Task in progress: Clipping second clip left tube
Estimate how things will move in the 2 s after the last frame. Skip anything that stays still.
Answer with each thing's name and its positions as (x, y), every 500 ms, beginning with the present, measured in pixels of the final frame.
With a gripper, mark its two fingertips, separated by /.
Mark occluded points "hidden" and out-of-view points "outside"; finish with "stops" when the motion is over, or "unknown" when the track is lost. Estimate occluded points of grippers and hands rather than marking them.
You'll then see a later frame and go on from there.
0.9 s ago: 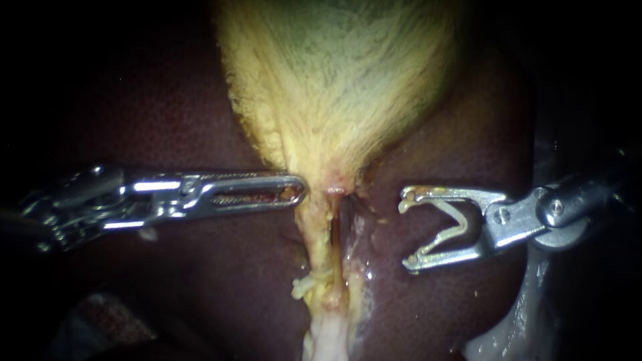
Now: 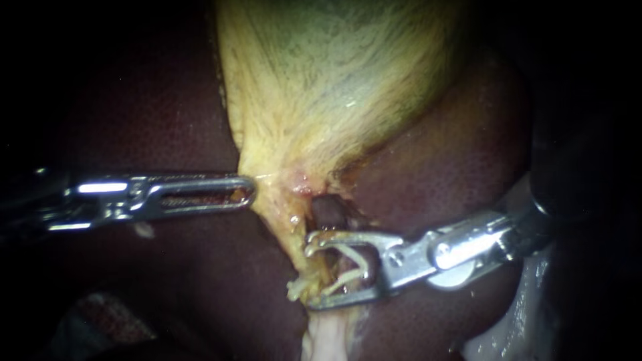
white surgical clip: (336, 270) (333, 261) (324, 262) (303, 276) (296, 285)
right gripper: (309, 237)/(306, 305) (306, 232)/(308, 292) (303, 233)/(298, 294) (298, 244)/(275, 303) (276, 280)/(271, 294)

